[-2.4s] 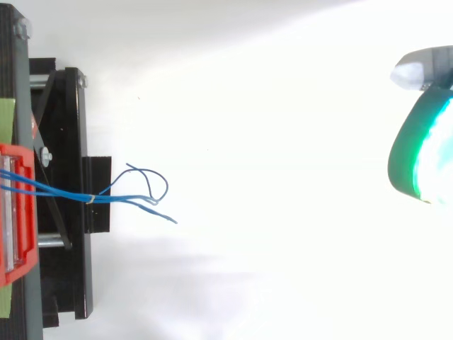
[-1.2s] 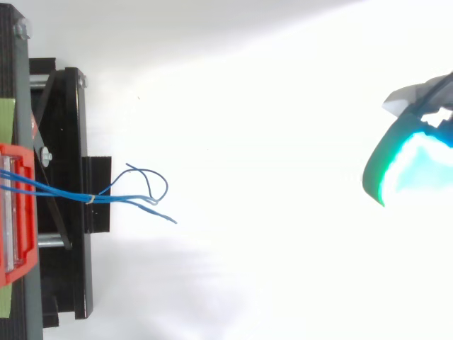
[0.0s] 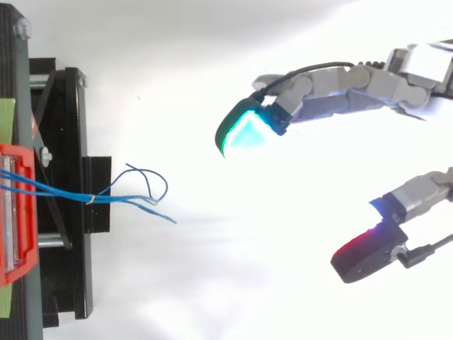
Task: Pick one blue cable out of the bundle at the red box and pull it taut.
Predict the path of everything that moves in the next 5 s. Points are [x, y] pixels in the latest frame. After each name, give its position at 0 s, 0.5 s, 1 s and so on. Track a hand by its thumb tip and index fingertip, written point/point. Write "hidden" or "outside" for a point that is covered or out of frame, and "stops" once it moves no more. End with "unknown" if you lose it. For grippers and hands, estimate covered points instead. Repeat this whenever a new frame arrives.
blue cable: [89, 198] [89, 198] [89, 198] [89, 198] [89, 198] [89, 198] [89, 197] [89, 195] [91, 197] [95, 202] [95, 207]
robot hand: [333, 258]/[229, 153] [266, 249]/[186, 163] [200, 241]/[143, 173] [133, 232]/[99, 183] [115, 239]/[89, 194] [98, 238]/[79, 197] [92, 224]/[78, 197] [92, 216]/[81, 200] [89, 215]/[79, 201] [83, 221]/[71, 206] [97, 230]/[81, 211]

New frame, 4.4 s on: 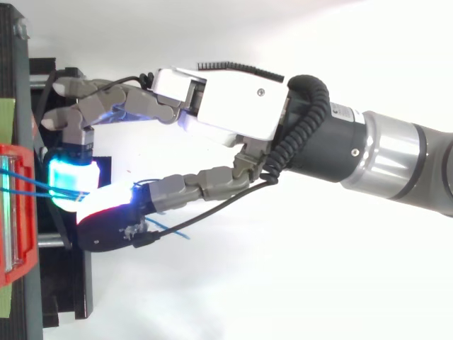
blue cable: [99, 195] [103, 198] [107, 202] [111, 204] stops
blue cable: [89, 197] [93, 202] [97, 207] [102, 210] stops
blue cable: [95, 201] [95, 206] [95, 211] [97, 214] [99, 215] [101, 217] [103, 219] [103, 222] [102, 224] [99, 226] [93, 224]
robot hand: [81, 220]/[69, 205] [95, 228]/[79, 210] [108, 237]/[89, 215] [114, 249]/[94, 218] [113, 255]/[95, 219] [113, 254]/[95, 220] [112, 253]/[96, 220] [114, 253]/[98, 220] [116, 252]/[100, 220] [115, 248]/[101, 220] [108, 238]/[101, 221]

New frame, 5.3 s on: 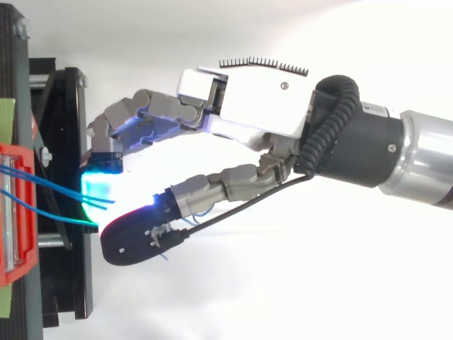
blue cable: [113, 203] [114, 204] [115, 205] [115, 207] [115, 205] [115, 205] [115, 205] [115, 204] [117, 202] [120, 201] [128, 196]
blue cable: [103, 208] [102, 212] [102, 215] [102, 217] [102, 213] [96, 224] [92, 232] stops
robot hand: [103, 232]/[101, 221] [110, 241]/[101, 222] [113, 247]/[100, 223] [110, 248]/[98, 223] [105, 237]/[102, 223] [107, 242]/[103, 223] [106, 243]/[102, 223] [102, 232]/[103, 222] [102, 225]/[105, 221] [106, 224]/[110, 220] [121, 220]/[125, 216]

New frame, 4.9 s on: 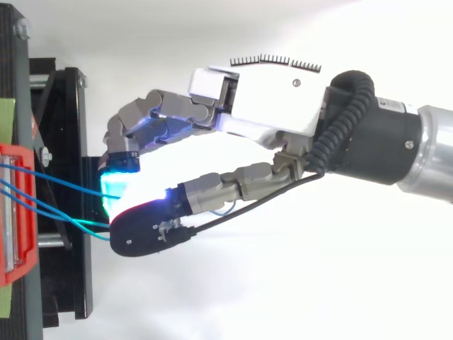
blue cable: [125, 198] [140, 186] [156, 174] [162, 164] stops
robot hand: [114, 222]/[119, 218] [148, 211]/[151, 207] [181, 200]/[183, 196] [222, 192]/[216, 194] [238, 194]/[228, 197] stops

